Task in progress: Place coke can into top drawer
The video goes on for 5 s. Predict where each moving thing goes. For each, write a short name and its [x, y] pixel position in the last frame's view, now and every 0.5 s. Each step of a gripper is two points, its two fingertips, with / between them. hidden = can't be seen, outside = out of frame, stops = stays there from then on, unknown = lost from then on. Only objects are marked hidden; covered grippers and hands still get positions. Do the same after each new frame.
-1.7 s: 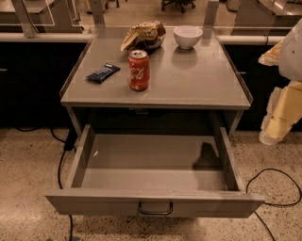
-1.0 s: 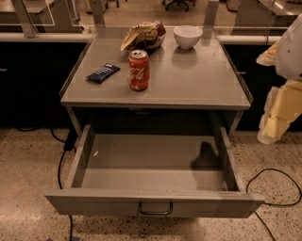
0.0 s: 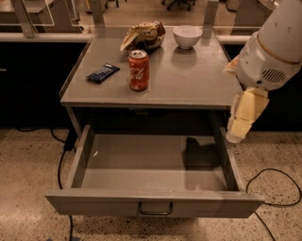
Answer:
robot gripper with yellow fingers: [233, 139]/[224, 70] [221, 140]/[214, 72] [215, 141]/[212, 73] [212, 135]/[217, 70] [210, 130]/[221, 68] [205, 126]/[221, 66] [198, 124]/[213, 65] [188, 122]/[201, 64] [183, 121]/[194, 64] [173, 117]/[187, 62] [163, 112]/[180, 60]

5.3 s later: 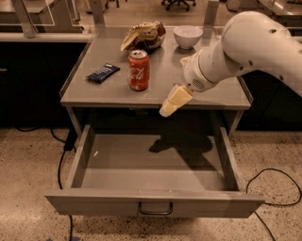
red coke can: [139, 70] [139, 70] [139, 70] [139, 70] [136, 69] [132, 68] [130, 68] [130, 68] [128, 69] [126, 69] [126, 69]
robot gripper with yellow fingers: [164, 113]/[181, 61] [159, 109]/[177, 60] [150, 103]/[171, 57] [136, 97]/[157, 55] [127, 94]/[148, 55] [120, 93]/[141, 56] [118, 93]/[139, 56] [118, 93]/[138, 57] [119, 91]/[134, 61] [119, 89]/[129, 67] [119, 88]/[128, 69]

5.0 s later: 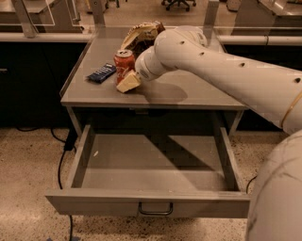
red coke can: [126, 69] [131, 66] [135, 61] [139, 63] [143, 65] [147, 71] [153, 83] [156, 94] [155, 104] [155, 116] [155, 126]
robot gripper with yellow fingers: [119, 88]/[128, 69] [126, 86]/[134, 66] [130, 82]/[139, 61] [134, 85]/[143, 63] [138, 87]/[147, 65] [143, 94]/[152, 71] [150, 108]/[159, 83] [153, 118]/[161, 94] [153, 127]/[161, 104] [153, 139]/[160, 115] [153, 148]/[160, 125]

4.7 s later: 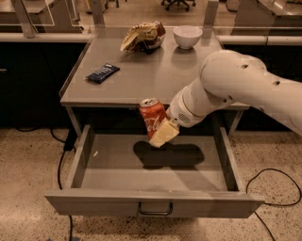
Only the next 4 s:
red coke can: [155, 121] [154, 129] [154, 137] [150, 147] [147, 155] [144, 160] [144, 159] [145, 158] [146, 154]
robot gripper with yellow fingers: [153, 144]/[160, 120] [153, 150]/[160, 128] [152, 158]/[159, 136] [149, 168]/[156, 147] [146, 175]/[153, 154] [144, 179]/[151, 158] [144, 179]/[151, 157] [145, 177]/[152, 154] [147, 173]/[155, 146]

